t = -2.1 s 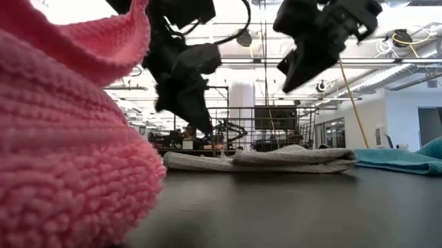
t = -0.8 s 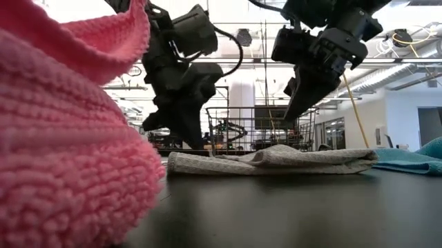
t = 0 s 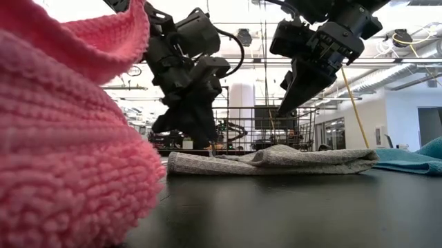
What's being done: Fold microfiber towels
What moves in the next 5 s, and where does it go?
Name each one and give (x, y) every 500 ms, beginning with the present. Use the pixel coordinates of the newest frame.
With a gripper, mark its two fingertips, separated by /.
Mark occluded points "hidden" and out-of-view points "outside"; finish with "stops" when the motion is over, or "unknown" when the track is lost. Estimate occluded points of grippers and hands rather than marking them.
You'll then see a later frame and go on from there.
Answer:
gray waffle-weave towel: (270, 162) (276, 162) (276, 162) (269, 161) (244, 159) stops
left gripper: (209, 147)/(217, 140) (211, 158)/(227, 154) (216, 158)/(228, 151) (214, 144)/(218, 142) (177, 135)/(181, 133) (177, 137)/(187, 134) (183, 152)/(197, 150) (196, 155)/(211, 151) (205, 154)/(213, 151) (196, 141)/(200, 139) (189, 144)/(196, 141)

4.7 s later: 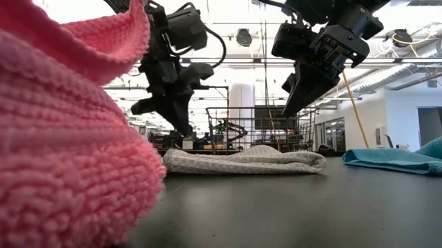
left gripper: (185, 136)/(189, 134) (192, 149)/(201, 146) (194, 154)/(206, 151) (197, 155)/(209, 153) (200, 156)/(212, 154) (203, 156)/(210, 154) (204, 156)/(208, 154) (205, 156)/(209, 155) (206, 156)/(210, 155) (191, 147)/(195, 145) (172, 143)/(177, 141)

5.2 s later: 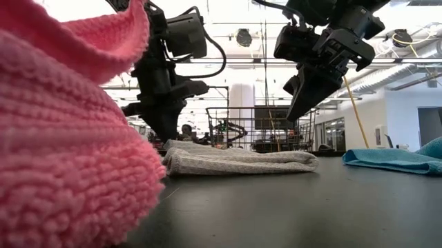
gray waffle-weave towel: (235, 160) (235, 159) (234, 159) (231, 158) (233, 158) (248, 159) (266, 160) (274, 160) stops
left gripper: (166, 145)/(171, 143) (165, 145)/(170, 143) (163, 146)/(169, 143) (161, 147)/(167, 145) (170, 147)/(176, 144) (190, 151)/(196, 148) (202, 161)/(210, 158) (207, 162)/(217, 159) (208, 162)/(218, 159) stops
right gripper: (287, 119)/(290, 121) (279, 110)/(283, 113) (285, 131)/(291, 133) (299, 159)/(307, 161) (297, 145)/(302, 147) (288, 129)/(294, 131) (315, 143)/(322, 145) (347, 158)/(353, 160) (318, 149)/(323, 151) (316, 148)/(321, 150) (331, 153)/(337, 155)

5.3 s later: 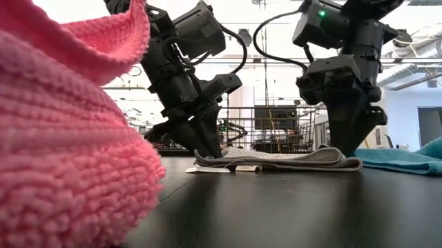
gray waffle-weave towel: (277, 160) (280, 160) (282, 161) (282, 160) (280, 160) (280, 160) (280, 160) (282, 160) (283, 159) (280, 158) (261, 153)
left gripper: (211, 162)/(222, 158) (211, 162)/(222, 159) (211, 163)/(222, 159) (206, 151)/(216, 147) (198, 132)/(207, 127) (202, 143)/(211, 139) (206, 154)/(215, 151) (211, 158)/(221, 155) (217, 158)/(227, 155) (220, 155)/(225, 153) (218, 140)/(223, 138)
right gripper: (340, 156)/(347, 158) (334, 156)/(345, 159) (327, 156)/(343, 161) (319, 154)/(337, 160) (318, 154)/(334, 160) (318, 154)/(333, 160) (317, 154)/(332, 160) (316, 155)/(327, 160) (316, 157)/(322, 159) (309, 152)/(314, 154) (281, 130)/(286, 132)

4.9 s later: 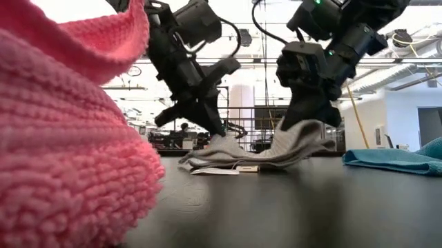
gray waffle-weave towel: (260, 153) (264, 154) (266, 154) (267, 154) (264, 152) (250, 111) (243, 80) (256, 96) (260, 123) (260, 135) (264, 147)
left gripper: (221, 137)/(225, 135) (207, 151)/(213, 149) (195, 156)/(219, 155) (208, 155)/(235, 153) (222, 157)/(227, 156) (223, 103)/(228, 102) (227, 64)/(232, 62) (240, 83)/(243, 82) (239, 110)/(243, 108) (238, 125)/(241, 123) (236, 121)/(243, 118)
right gripper: (280, 130)/(285, 132) (285, 131)/(290, 133) (287, 132)/(291, 134) (287, 132)/(291, 134) (284, 128)/(289, 130) (267, 88)/(271, 90) (256, 60)/(260, 62) (270, 83)/(273, 85) (279, 117)/(282, 119) (279, 123)/(282, 124) (280, 124)/(288, 125)

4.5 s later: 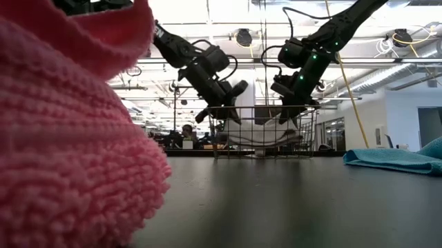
gray waffle-weave towel: (260, 135) (264, 147) stops
left gripper: (238, 125)/(241, 123) (236, 121)/(243, 118) (223, 79)/(230, 74) (179, 42)/(186, 38) outside outside outside outside outside outside outside
right gripper: (279, 123)/(282, 124) (280, 124)/(288, 125) (277, 90)/(283, 94) (278, 44)/(281, 52) (280, 54)/(283, 61) (303, 79)/(306, 81) stops

